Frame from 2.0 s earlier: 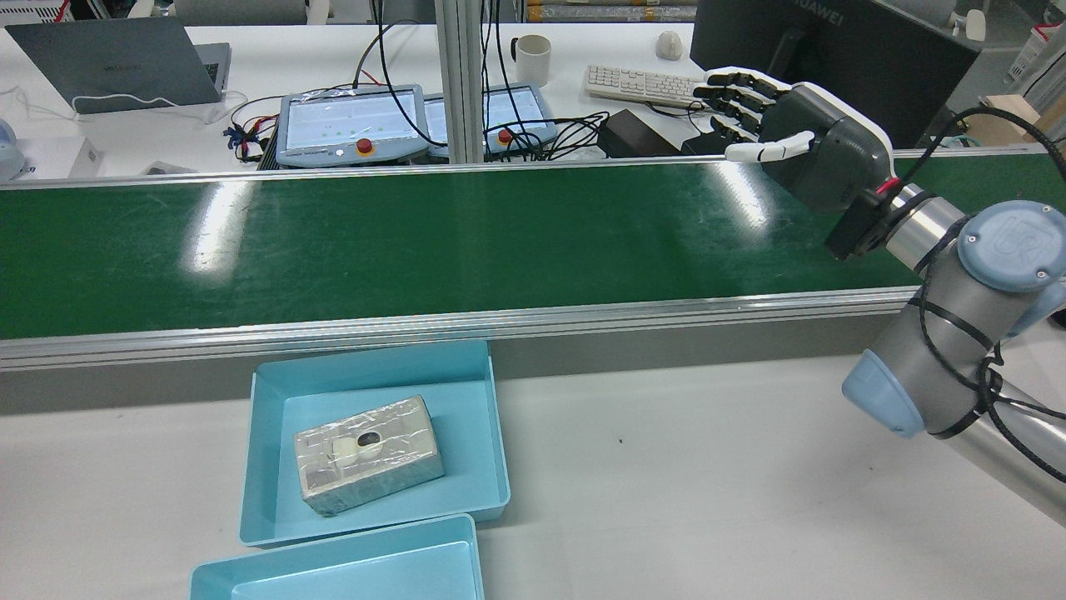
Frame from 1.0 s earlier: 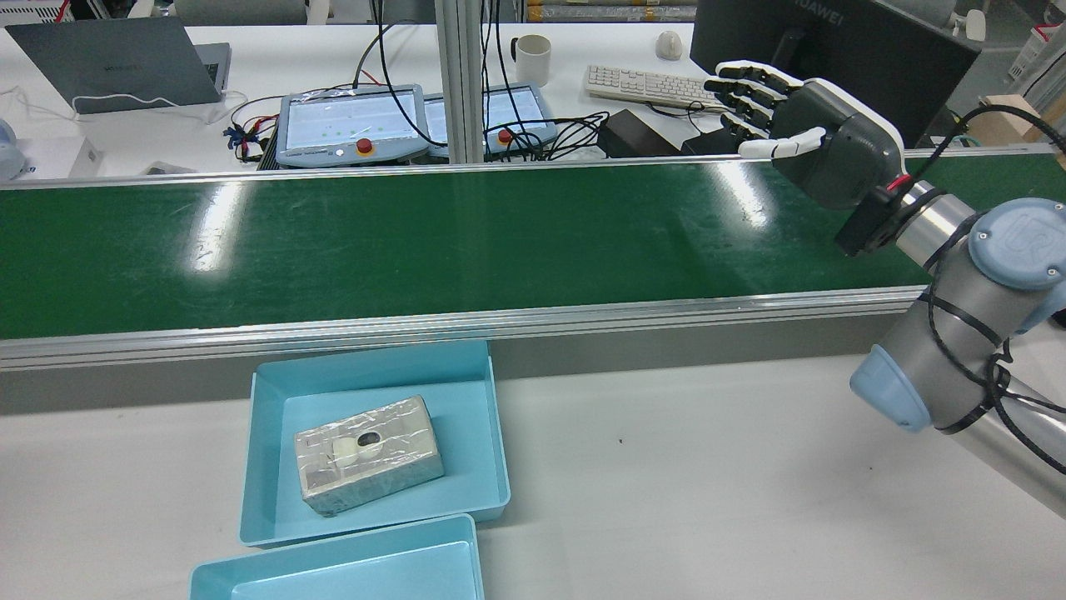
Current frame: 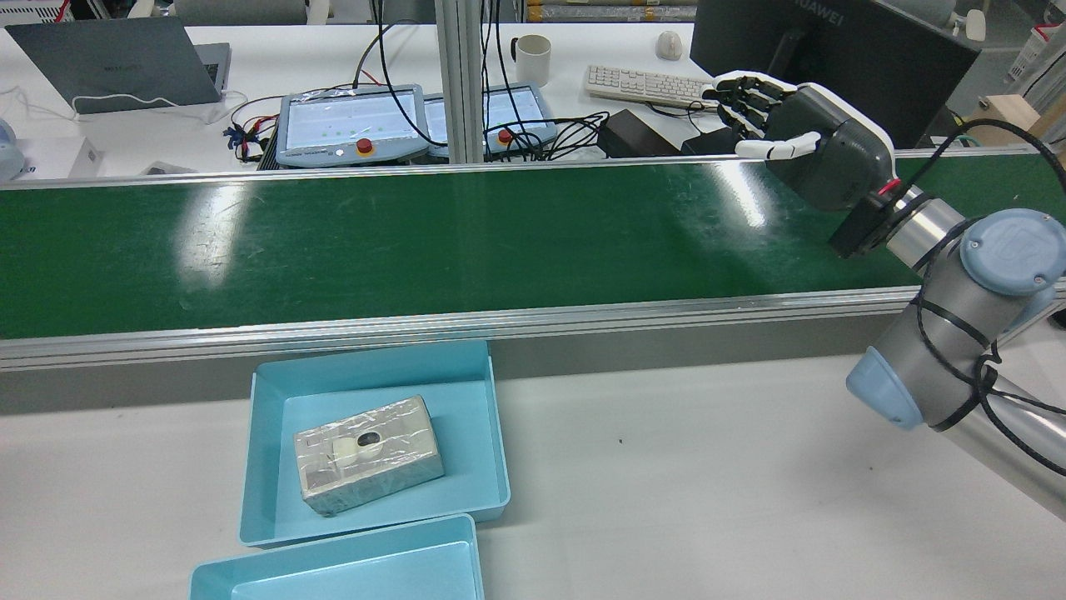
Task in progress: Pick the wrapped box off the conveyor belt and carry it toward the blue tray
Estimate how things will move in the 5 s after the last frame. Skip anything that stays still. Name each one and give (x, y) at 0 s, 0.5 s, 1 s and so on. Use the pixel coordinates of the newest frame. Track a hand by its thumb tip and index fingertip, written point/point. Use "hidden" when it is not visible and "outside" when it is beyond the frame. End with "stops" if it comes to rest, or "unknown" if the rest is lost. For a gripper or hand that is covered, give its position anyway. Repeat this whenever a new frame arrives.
white wrapped box: hidden hidden hidden hidden hidden (3, 242) (11, 235) (20, 226) (29, 217) (47, 213) (68, 211)

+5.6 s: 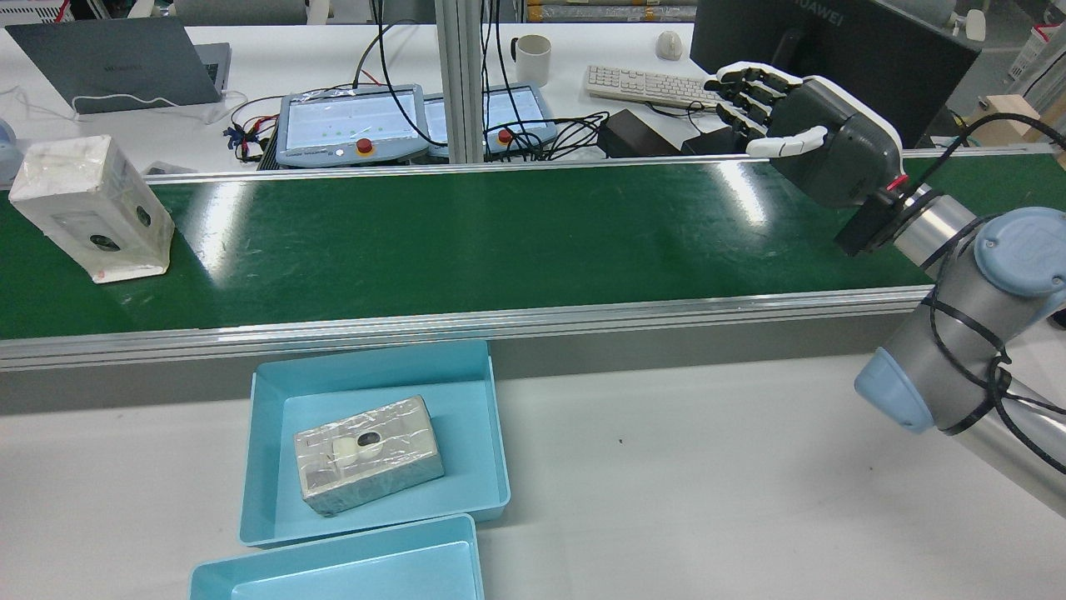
white wrapped box: (95, 208) (123, 207) (151, 206) (178, 205) (205, 203) (233, 202) (259, 201) (288, 200) (315, 199) (342, 198) (369, 197)
five-fingered robot hand: (748, 148)/(705, 85) (747, 149)/(705, 87) (745, 150)/(705, 89) (744, 150)/(705, 90) (744, 150)/(705, 92) (741, 149)/(705, 91) (738, 150)/(702, 90) (710, 147)/(680, 90) (651, 153)/(624, 102) (604, 162)/(580, 112) (565, 168)/(548, 118)

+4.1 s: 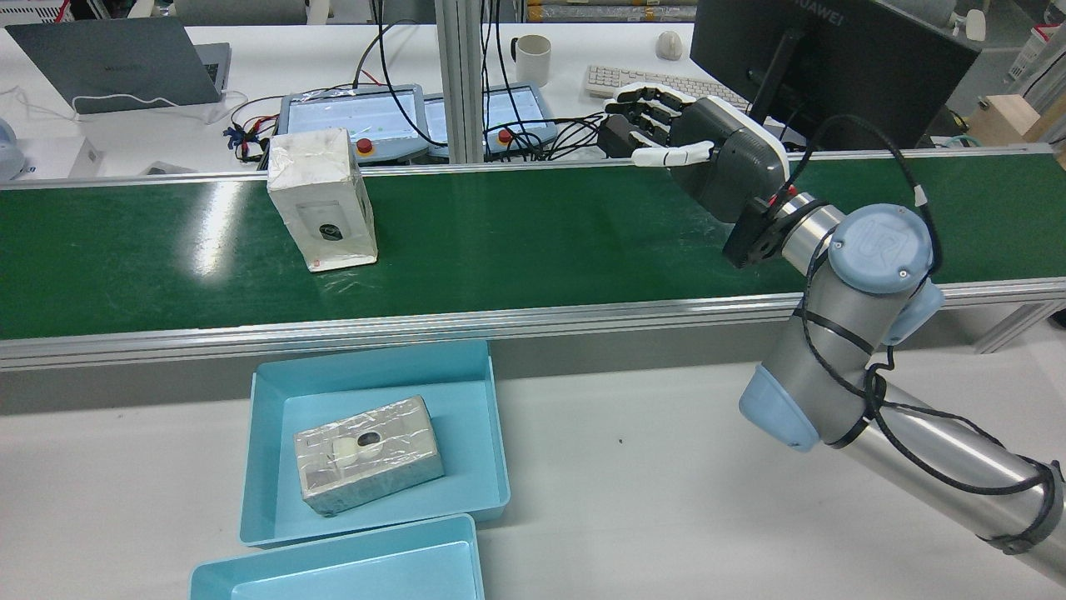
white wrapped box: (322, 198) (349, 198) (376, 197) (402, 196) (427, 194) (454, 193) (479, 193) (503, 191) (520, 191) (514, 195) (472, 245)
five-fingered robot hand: (633, 157)/(605, 107) (594, 163)/(572, 113) (555, 170)/(540, 120) (553, 174)/(535, 121) (547, 179)/(529, 124) (542, 190)/(525, 130) (540, 196)/(524, 131) (534, 199)/(518, 131) (511, 205)/(495, 136) (512, 221)/(497, 140) (466, 262)/(458, 170)

